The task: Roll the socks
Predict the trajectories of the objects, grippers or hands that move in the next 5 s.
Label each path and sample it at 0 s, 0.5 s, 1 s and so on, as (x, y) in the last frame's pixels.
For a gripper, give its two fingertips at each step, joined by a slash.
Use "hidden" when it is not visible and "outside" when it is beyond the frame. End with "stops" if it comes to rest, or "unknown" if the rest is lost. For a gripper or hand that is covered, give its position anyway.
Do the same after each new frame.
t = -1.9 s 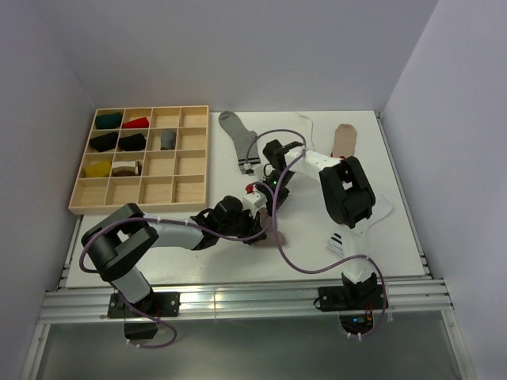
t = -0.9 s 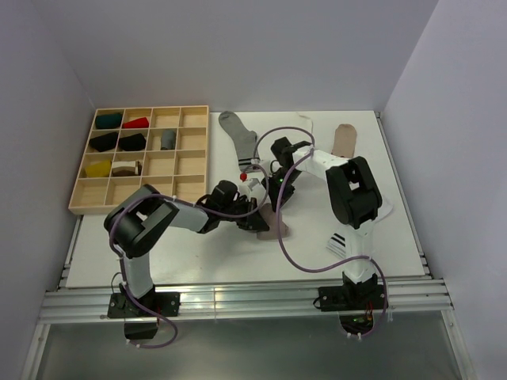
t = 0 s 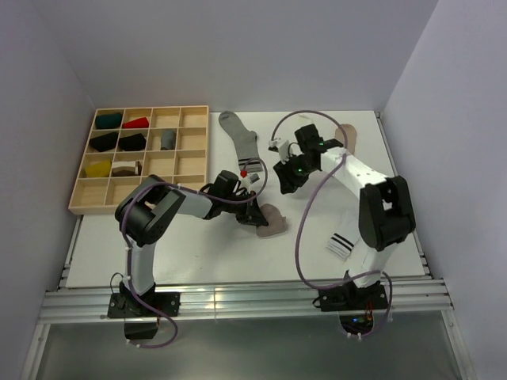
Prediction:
robot's left gripper: (266, 227)/(266, 227) (265, 227)/(265, 227) (265, 227)/(265, 227) (265, 227)/(265, 227) (263, 226)/(263, 226) (253, 220)/(259, 220) (231, 207)/(237, 205) (228, 209)/(234, 211) (250, 214)/(258, 219) (253, 219)/(261, 225) (260, 222)/(262, 223)
robot's right gripper: (282, 192)/(287, 187) (288, 227)/(292, 211) (278, 240)/(278, 222) (276, 237)/(276, 221) (272, 230)/(272, 224) (271, 231)/(271, 226) (271, 231)/(271, 226) (266, 226)/(267, 223) stops

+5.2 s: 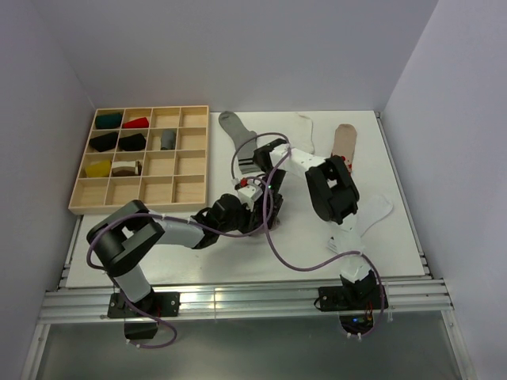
robot's left gripper: (261, 222)/(264, 223) (260, 220)/(263, 221) (258, 219)/(260, 219) (259, 220)/(261, 220) (259, 220)/(261, 220) (258, 219)/(259, 219) (243, 212)/(248, 212) (219, 208)/(225, 208) (237, 227)/(246, 231) (251, 226)/(261, 236) (257, 223)/(265, 235)
robot's right gripper: (268, 229)/(271, 223) (279, 199)/(284, 192) (286, 213)/(292, 197) (273, 230)/(274, 210) (268, 232)/(267, 214) (265, 226)/(265, 217) (264, 229)/(264, 221) (265, 229)/(265, 222) (266, 227)/(266, 222) (267, 228)/(266, 223) (269, 231)/(268, 227)

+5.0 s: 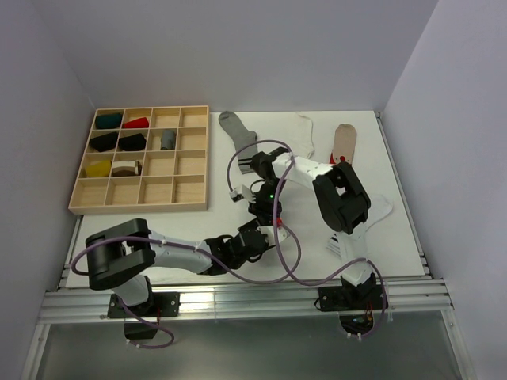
taupe sock: hidden hidden hidden hidden hidden hidden (261, 198) hidden hidden (181, 132) (187, 134)
robot's left gripper: (258, 223)/(265, 235) (263, 226)/(269, 238) (264, 228)/(270, 240) (268, 232)/(270, 236) (271, 231)/(273, 235) (273, 229)/(275, 234) (262, 214)/(265, 218) (228, 168)/(232, 170) (178, 122)/(183, 122) (178, 137)/(181, 137) (183, 141)/(186, 142)
robot's right gripper: (269, 232)/(269, 227) (271, 235)/(271, 231) (273, 236)/(273, 233) (275, 236)/(275, 233) (280, 232)/(280, 225) (294, 211)/(297, 201) (300, 187)/(309, 173) (305, 180)/(317, 168) (306, 177)/(318, 165) (305, 178)/(318, 166) (306, 185)/(318, 174)

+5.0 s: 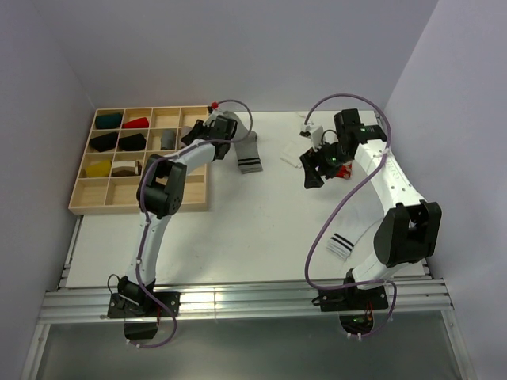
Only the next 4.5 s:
taupe sock: (188, 135) hidden hidden hidden hidden (200, 139) (200, 139) (200, 139) (200, 139) hidden
robot's left gripper: (184, 141)/(188, 142) (191, 144)/(195, 144) (194, 146)/(198, 146) (200, 147)/(204, 147) (197, 147)/(206, 147) (195, 148)/(205, 148) (192, 145)/(203, 144) (186, 127)/(198, 125) (195, 137)/(210, 137) (199, 148)/(214, 148)
robot's right gripper: (306, 186)/(318, 175) (307, 187)/(319, 176) (307, 187)/(319, 176) (307, 187)/(319, 176) (306, 187)/(319, 176) (306, 187)/(318, 175) (306, 186)/(319, 174) (319, 194)/(334, 183) (330, 175)/(354, 164) (329, 172)/(353, 161)

